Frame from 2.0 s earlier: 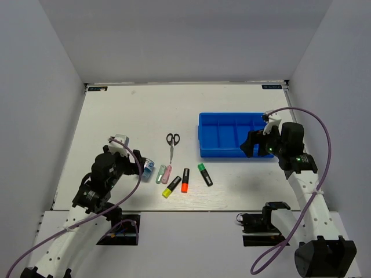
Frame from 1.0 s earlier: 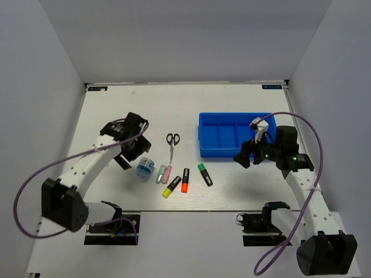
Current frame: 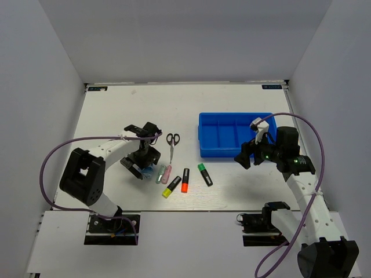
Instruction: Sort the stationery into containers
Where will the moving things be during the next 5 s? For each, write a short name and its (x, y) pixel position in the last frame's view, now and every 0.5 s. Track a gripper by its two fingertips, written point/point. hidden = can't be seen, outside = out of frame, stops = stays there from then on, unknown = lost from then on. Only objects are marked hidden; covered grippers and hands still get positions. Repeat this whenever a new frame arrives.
small blue jar: (146, 168) (144, 166) (140, 163) (138, 163) (138, 165) (138, 167) (136, 165) (134, 165) (132, 166) (133, 168) (134, 169)
robot's left gripper: (141, 178)/(154, 165) (145, 170)/(159, 158) (127, 168)/(147, 168) (125, 155)/(143, 156) (131, 163)/(149, 164) (119, 160)/(137, 154) (128, 178)/(144, 167) (128, 171)/(145, 162) (122, 167)/(139, 160) (124, 171)/(141, 164) (127, 171)/(143, 165)

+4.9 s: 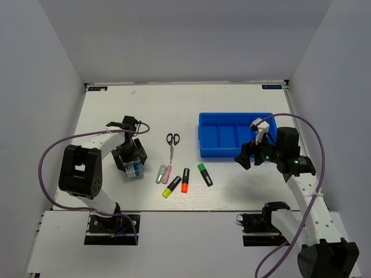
small blue jar: (134, 169) (136, 170) (162, 140) (204, 124) (210, 129) hidden (209, 137) stops
robot's left gripper: (126, 171)/(142, 164) (129, 171)/(145, 166) (157, 133)/(172, 132) (206, 115)/(213, 125) (220, 121)/(223, 135) (215, 119)/(218, 134) (215, 117)/(219, 133) (187, 104)/(189, 108) (163, 124)/(169, 128) (165, 134)/(171, 139) (167, 135)/(169, 137)
robot's right gripper: (235, 158)/(248, 149) (235, 158)/(248, 149) (235, 158)/(248, 149) (238, 156)/(251, 148) (240, 154)/(254, 146) stops

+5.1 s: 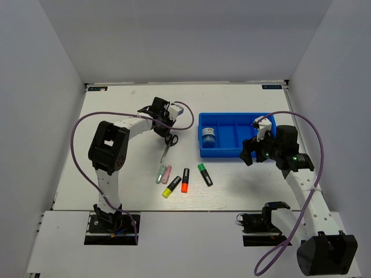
black-handled scissors: (169, 147) (172, 139) (207, 110) (232, 122) (230, 125) stops
robot's left gripper: (168, 136)/(168, 136) (171, 128)/(171, 128) (201, 99)/(201, 99) (228, 110)/(228, 110) (220, 112)/(228, 116) (217, 119)/(217, 119) (153, 160)/(167, 164) (147, 176)/(158, 177) (150, 173)/(161, 174) (134, 171)/(152, 173) (126, 179)/(145, 180)
robot's right gripper: (240, 155)/(255, 147) (240, 155)/(256, 146) (243, 151)/(260, 144) (256, 144)/(276, 141) (257, 142)/(277, 140) (257, 142)/(277, 139) (241, 154)/(256, 147) (240, 155)/(254, 148) (236, 160)/(246, 154) (210, 185)/(217, 174) (201, 178)/(211, 168)

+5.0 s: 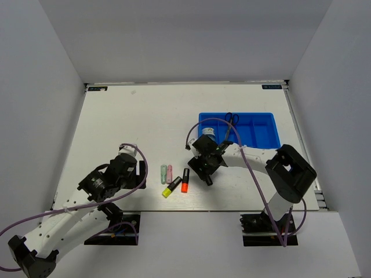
green-capped highlighter: (205, 174) (205, 174) (208, 173) (224, 149) (243, 128) (244, 132) (240, 137) stops
orange-capped highlighter: (185, 180) (185, 180) (185, 180) (185, 180) (185, 180) (185, 180) (185, 180) (189, 178) (209, 164) (242, 134) (249, 125)
robot's left gripper: (126, 179)/(145, 180) (125, 181)/(143, 181) (128, 182)/(146, 183) (163, 180)/(165, 181) (181, 174)/(193, 180) (187, 171)/(199, 177) (181, 170)/(192, 175) (187, 174)/(191, 175) (213, 153)/(218, 155) (243, 127)/(248, 127) (249, 118)/(253, 118)
robot's right gripper: (201, 178)/(210, 168) (198, 175)/(201, 172) (201, 178)/(204, 174) (218, 139)/(222, 136) (238, 125)/(243, 123) (239, 127)/(253, 123) (239, 127)/(254, 124) (245, 126)/(261, 126) (267, 134)/(267, 134) (276, 139)/(276, 139) (277, 140)/(277, 140)

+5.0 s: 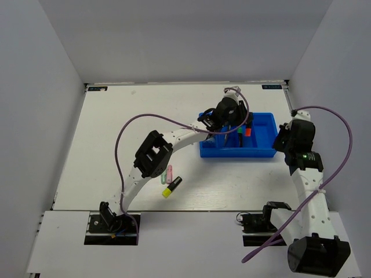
orange-capped highlighter: (249, 125) (248, 135) (246, 136) hidden (246, 137) (246, 137) (246, 137) (246, 137) (246, 137) hidden (246, 137)
yellow-capped highlighter: (172, 187) (172, 187) (172, 187) (172, 187) (172, 187) (172, 187) (172, 187) (175, 186) (197, 167) hidden hidden
robot's left gripper: (249, 118)/(253, 118) (248, 121)/(251, 121) (205, 139)/(218, 146) (136, 179)/(147, 181) (125, 180)/(142, 183) (120, 180)/(138, 181) (117, 179)/(134, 179) (117, 179)/(134, 179) (124, 180)/(142, 181) (140, 171)/(157, 173) (146, 171)/(160, 170)
robot's right gripper: (277, 140)/(277, 140) (277, 140)/(279, 141) (237, 165)/(244, 154) (211, 179)/(204, 164) (188, 186)/(180, 177) (182, 186)/(175, 177) (177, 184)/(174, 180) (185, 186)/(183, 182) (204, 158)/(204, 154) (241, 135)/(244, 131) (246, 137)/(250, 135)

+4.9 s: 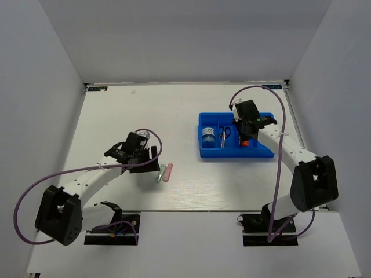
translucent green mini cutter: (161, 174) (161, 174) (160, 174) (158, 174) (165, 166) (190, 142) (229, 122) (256, 114) (260, 121) (261, 129) (261, 133)
robot's left gripper: (144, 170)/(159, 169) (149, 169)/(162, 169) (153, 168)/(164, 169) (154, 168)/(164, 171) (156, 169)/(161, 170) (181, 141)/(186, 143) (238, 111)/(242, 112) (256, 107)/(259, 107) (261, 115)/(265, 114) (260, 121)/(267, 120) (260, 122)/(260, 122)
robot's right gripper: (246, 136)/(250, 134) (240, 141)/(256, 136) (240, 140)/(256, 136) (241, 142)/(257, 139) (243, 142)/(258, 139) (254, 140)/(254, 140) (280, 136)/(280, 136) (297, 136)/(297, 136) stops

